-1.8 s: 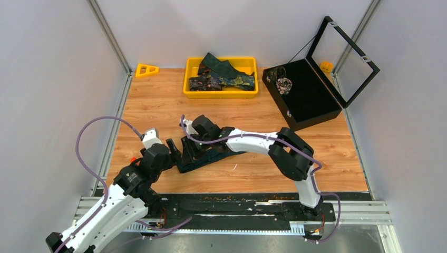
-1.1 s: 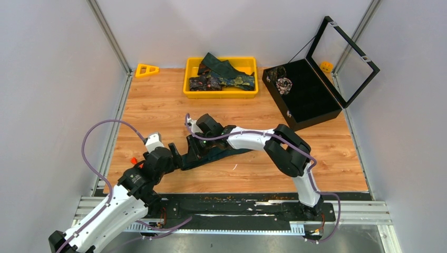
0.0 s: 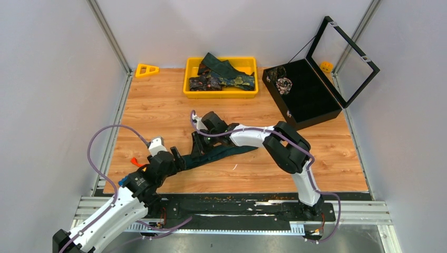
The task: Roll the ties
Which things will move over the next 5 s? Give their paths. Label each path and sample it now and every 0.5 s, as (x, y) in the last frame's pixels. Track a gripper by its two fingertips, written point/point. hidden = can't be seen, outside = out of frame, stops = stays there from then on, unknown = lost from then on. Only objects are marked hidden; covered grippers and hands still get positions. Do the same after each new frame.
robot's left gripper: (170, 165)/(184, 160) (174, 166)/(187, 160) (176, 165)/(187, 158) (181, 164)/(188, 158) (186, 162)/(188, 160) (184, 161)/(186, 160) (179, 158)/(181, 157) (173, 155)/(175, 155) (171, 153)/(173, 153) (171, 152)/(173, 152) (176, 152)/(178, 153)
robot's right gripper: (191, 157)/(193, 156) (193, 157)/(194, 156) (193, 157)/(194, 156) (193, 157)/(195, 156) (194, 157)/(195, 156) (194, 157)/(197, 155) (194, 155)/(198, 154) (199, 153)/(203, 151) (208, 146)/(213, 144) (212, 144)/(218, 142) (215, 144)/(220, 142)

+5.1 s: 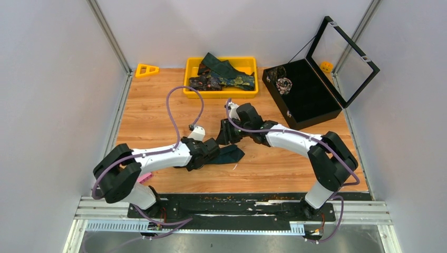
robot's left gripper: (176, 153)/(178, 153) (184, 155)/(186, 155) (191, 156)/(193, 157) (194, 156)/(197, 157) (196, 155)/(204, 157) (191, 152)/(203, 155) (173, 155)/(190, 155) (171, 156)/(188, 154) (173, 160)/(189, 158) (180, 162)/(192, 159) (187, 164)/(195, 161)
robot's right gripper: (216, 142)/(221, 141) (218, 141)/(223, 139) (220, 139)/(225, 138) (220, 139)/(225, 138) (219, 139)/(224, 138) (216, 143)/(220, 141) (192, 149)/(197, 147) (192, 157)/(195, 156) (196, 161)/(200, 160) stops

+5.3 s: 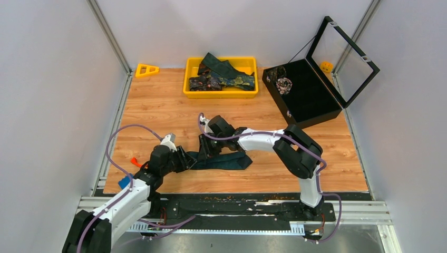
dark green tie: (219, 161) (217, 160) (214, 160) stops
robot's left gripper: (191, 162)/(196, 160) (191, 161)/(195, 160) (185, 160)/(189, 159) (182, 156)/(187, 156) (181, 155)/(186, 155) (181, 155)/(187, 156) (186, 155)/(191, 157) (195, 158)/(199, 160) (197, 158)/(206, 164) (198, 154)/(213, 161) (181, 148)/(201, 152)
robot's right gripper: (198, 159)/(201, 158) (200, 158)/(203, 156) (204, 154)/(209, 153) (209, 152)/(218, 150) (216, 147)/(225, 146) (219, 145)/(228, 144) (226, 140)/(236, 140) (233, 136)/(243, 137) (233, 136)/(243, 137) (233, 135)/(242, 136) (226, 137)/(236, 137)

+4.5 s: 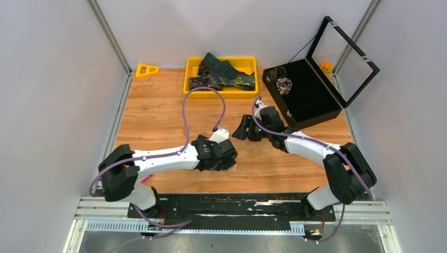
dark green tie: (212, 161) (212, 161) (211, 160) (211, 160) (211, 159) (212, 159) (213, 158) (211, 159) (208, 159) (204, 157) (203, 156)
robot's left gripper: (197, 154)/(214, 161) (179, 148)/(199, 152) (172, 154)/(191, 153) (179, 156)/(196, 155) (185, 158)/(201, 158) (193, 157)/(204, 156) (197, 155)/(203, 155) (194, 154)/(200, 154) (192, 152)/(198, 153) (187, 149)/(193, 151) (188, 146)/(194, 148)
robot's right gripper: (233, 135)/(242, 136) (224, 138)/(234, 138) (205, 150)/(215, 148) (203, 157)/(212, 155) (205, 157)/(212, 156) (207, 157)/(213, 156) (210, 151)/(216, 150) (217, 151)/(222, 150) (221, 152)/(225, 151) (233, 144)/(238, 144) (238, 143)/(242, 142)

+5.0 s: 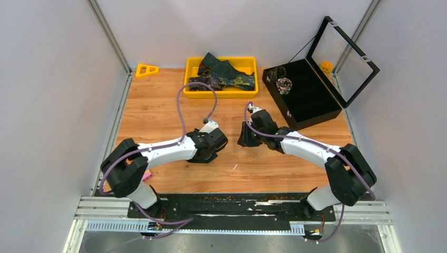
robot's left gripper: (188, 146)/(194, 148) (196, 148)/(201, 151) (199, 149)/(209, 155) (198, 147)/(215, 155) (186, 143)/(206, 149) (174, 146)/(193, 147) (180, 149)/(197, 149) stops
robot's right gripper: (238, 143)/(243, 142) (247, 138)/(252, 138) (250, 137)/(255, 137) (247, 137)/(254, 137) (229, 139)/(243, 138) (211, 145)/(227, 144) (207, 152)/(221, 152) (202, 152)/(216, 153) (204, 155)/(212, 156) (202, 155)/(208, 156) (202, 155)/(206, 156)

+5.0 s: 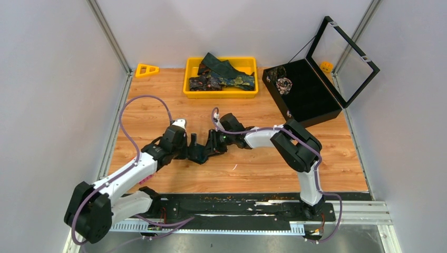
dark green tie: (199, 154) (200, 152) (211, 136) (232, 115) (270, 93) (293, 73) (297, 63) (291, 65) (290, 65) (290, 69) (288, 72)
robot's left gripper: (178, 152)/(196, 152) (167, 139)/(187, 139) (159, 141)/(179, 143) stops
robot's right gripper: (202, 155)/(206, 156) (203, 154)/(206, 155) (212, 140)/(215, 141) (238, 117)/(241, 118) (278, 97)/(282, 99) (299, 74)/(303, 76) (302, 64)/(306, 66) (293, 70)/(297, 71) (294, 69)/(298, 70) (292, 75)/(296, 75) (287, 77)/(292, 76)

